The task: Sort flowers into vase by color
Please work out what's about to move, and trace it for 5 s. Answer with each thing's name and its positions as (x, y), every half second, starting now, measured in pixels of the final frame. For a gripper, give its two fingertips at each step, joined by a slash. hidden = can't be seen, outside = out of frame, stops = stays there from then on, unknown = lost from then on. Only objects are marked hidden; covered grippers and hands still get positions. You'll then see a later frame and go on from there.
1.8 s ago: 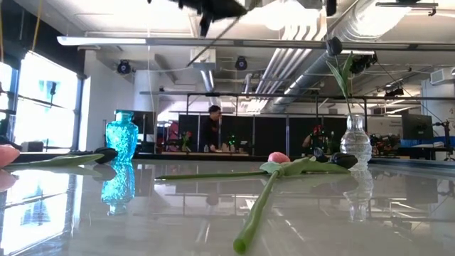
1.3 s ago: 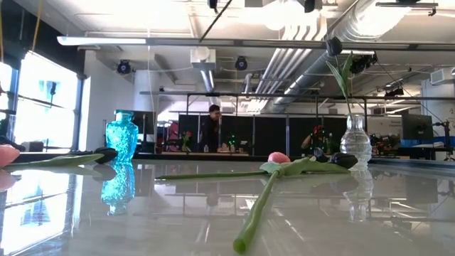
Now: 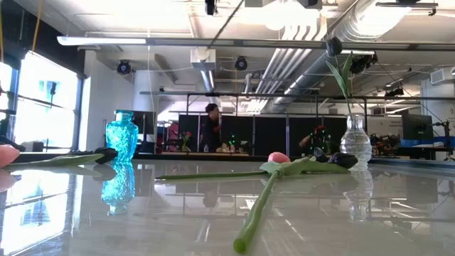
pink tulip: (232, 12) hidden hidden (367, 21) (365, 34) (363, 50) (363, 65) (363, 79) (363, 90) stops
robot's left gripper: outside outside outside (237, 7)/(240, 1) (233, 14)/(236, 9) (233, 14)/(236, 9) (231, 19)/(234, 14) (224, 32)/(227, 27) (216, 41)/(219, 36) (215, 46)/(218, 42) (205, 73)/(207, 68)
robot's right gripper: outside outside (352, 28)/(352, 28) (365, 3)/(365, 3) (381, 3)/(381, 3) (368, 32)/(368, 32) (355, 51)/(355, 51) (346, 66)/(353, 67) (345, 28)/(355, 32) outside/(345, 10) (355, 29)/(365, 44)

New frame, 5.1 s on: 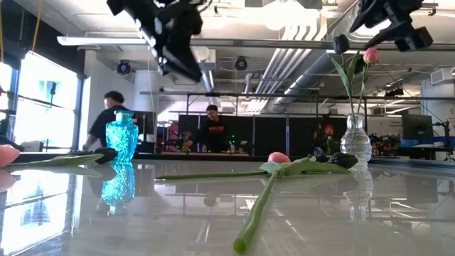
black tulip: (281, 169) (281, 169) (281, 169) (281, 169) (280, 169) (297, 148) (318, 122) (338, 97) (356, 71) (373, 46) (379, 38)
pink tulip: (269, 186) (269, 186) (269, 186) (269, 186) (268, 185) (279, 184) (292, 182) (302, 181) stops
robot's left gripper: (199, 81)/(200, 77) (189, 96)/(189, 92) (190, 95)/(190, 93) (189, 96)/(188, 94) (189, 96)/(188, 94) (189, 97)/(189, 95) (190, 96)/(190, 94) (189, 97)/(190, 95) (191, 96)/(193, 94) (208, 88)/(211, 85) (210, 92)/(214, 90)
robot's right gripper: (352, 34)/(363, 50) (334, 74)/(352, 91) (327, 142)/(346, 151) (313, 163)/(325, 169) (320, 178)/(328, 181) (319, 170)/(319, 170) (319, 118)/(319, 118) (328, 66)/(328, 66) (352, 44)/(352, 44) (371, 13)/(371, 13) outside

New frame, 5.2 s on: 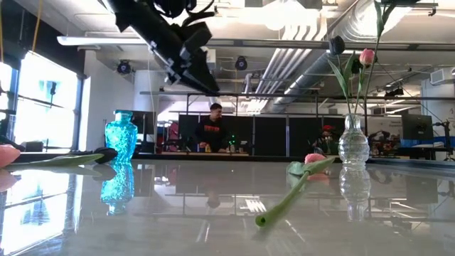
black tulip: (378, 39) (366, 51) (359, 59) (360, 60) (361, 70) (359, 85) (358, 85) (358, 84) stops
robot's left gripper: (216, 94)/(219, 92) (216, 94)/(220, 92) (216, 95)/(219, 92) (208, 103)/(212, 100) (208, 103)/(212, 99) (208, 102)/(213, 98) (208, 101)/(212, 98) (208, 101)/(213, 98) (211, 98)/(214, 95) (214, 97)/(217, 93) (228, 77)/(233, 70)
robot's right gripper: outside (369, 9)/(369, 9) (359, 19)/(359, 19) (356, 20)/(366, 20) (351, 30)/(364, 30) (351, 43)/(362, 48) (350, 49)/(361, 54) (356, 56)/(367, 63) (353, 25)/(362, 37) (345, 51)/(356, 64) (368, 65)/(382, 79)

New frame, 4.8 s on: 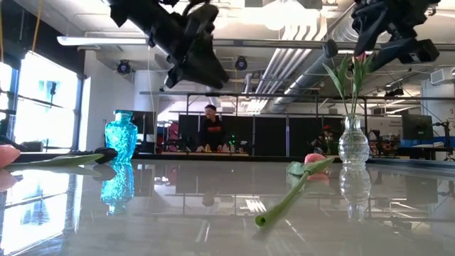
pink tulip: (301, 181) (301, 181) (300, 181) (296, 182) (299, 182) (334, 176) (361, 129) (358, 86) (367, 50) (347, 32) (343, 54)
robot's left gripper: (223, 87)/(227, 81) (226, 68)/(232, 59) (211, 87)/(217, 77) (193, 94)/(197, 82) (179, 104)/(182, 94) (179, 104)/(182, 94) (189, 106)/(193, 97) (201, 106)/(206, 98) (220, 100)/(226, 92) (250, 77)/(253, 70) (246, 76)/(248, 70)
robot's right gripper: (357, 59)/(369, 72) (378, 76)/(392, 91) (324, 135)/(347, 148) (290, 156)/(310, 168) (303, 171)/(310, 174) (305, 167)/(305, 167) (324, 102)/(325, 102) (336, 54)/(336, 54) (355, 9)/(355, 9) outside (333, 17)/(333, 17)

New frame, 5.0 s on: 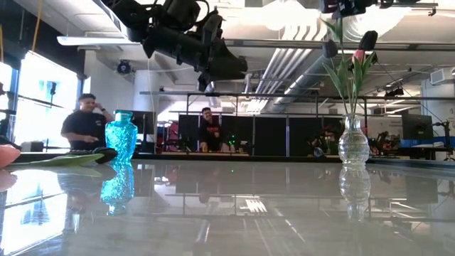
pink tulip: (356, 90) (356, 90) (356, 90) (359, 87) (364, 82) (369, 77) (387, 98) (414, 136) (430, 159) stops
black tulip: (341, 87) (341, 87) (341, 87) (348, 84) (358, 80) (368, 76) (377, 98) (385, 139) (391, 163) stops
black tulip: (358, 81) (358, 81) (359, 81) (364, 80) (371, 78) (379, 76) (396, 97) (421, 132) (435, 154) stops
pink tulip: (343, 54) (343, 59) (347, 67) (354, 70) (362, 70) (370, 71) (391, 97) (420, 139) (437, 165) stops
clear glass vase: (353, 144) (353, 144) (353, 144) (356, 143) (359, 142) (363, 141) (358, 143) (346, 148) (338, 151) stops
robot's left gripper: (246, 76)/(248, 70) (245, 78)/(247, 73) (242, 82)/(245, 78) (238, 85)/(242, 81) (237, 88)/(242, 84) (239, 86)/(244, 82) (238, 85)/(243, 80) (238, 85)/(243, 80) (255, 81)/(259, 77) (259, 87)/(262, 84) (255, 89)/(257, 85)
robot's right gripper: (333, 17)/(333, 17) (334, 23)/(334, 23) (338, 32)/(342, 33) (343, 27)/(355, 34) (341, 39)/(353, 51) (358, 19)/(368, 35) (350, 26)/(362, 38) (335, 13)/(345, 28) (336, 58)/(351, 68) (351, 106)/(368, 112) (362, 140)/(380, 145)

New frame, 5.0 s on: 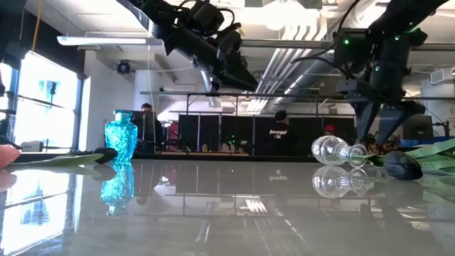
pink tulip: (430, 159) (430, 159) (415, 159) (402, 160) (400, 161) (400, 161) (400, 161) (400, 161) (403, 161) (405, 157) (407, 153)
black tulip: (392, 163) (392, 163) (363, 163) (340, 163) (337, 164) (337, 164) (337, 164) (337, 164) (344, 164) (358, 160) (373, 154)
black tulip: (435, 154) (435, 154) (410, 158) (383, 162) (377, 163) (378, 163) (378, 164) (378, 164) (381, 161) (389, 157) (398, 152)
pink tulip: (437, 165) (437, 165) (424, 166) (412, 166) (410, 166) (410, 166) (410, 166) (410, 166) (413, 166) (414, 163) (415, 160)
clear glass vase: (337, 151) (337, 151) (321, 151) (296, 151) (284, 151) (280, 150) (277, 150) (277, 150) (280, 151) (280, 147) (279, 142)
robot's left gripper: (255, 89)/(257, 85) (254, 89)/(257, 85) (250, 94)/(253, 91) (250, 95)/(252, 91) (250, 95)/(253, 91) (259, 89)/(260, 87) (272, 112)/(270, 114) (290, 126)/(280, 133) (301, 144)/(290, 153) (289, 157)/(279, 166) (306, 140)/(303, 146)
robot's right gripper: (362, 140)/(380, 145) (364, 146)/(381, 149) (350, 155)/(369, 162) (324, 131)/(341, 144) (331, 131)/(340, 134) (333, 110)/(343, 116) (342, 68)/(354, 80) (350, 55)/(363, 70) (355, 56)/(367, 71) (356, 56)/(369, 71) (353, 62)/(368, 74)

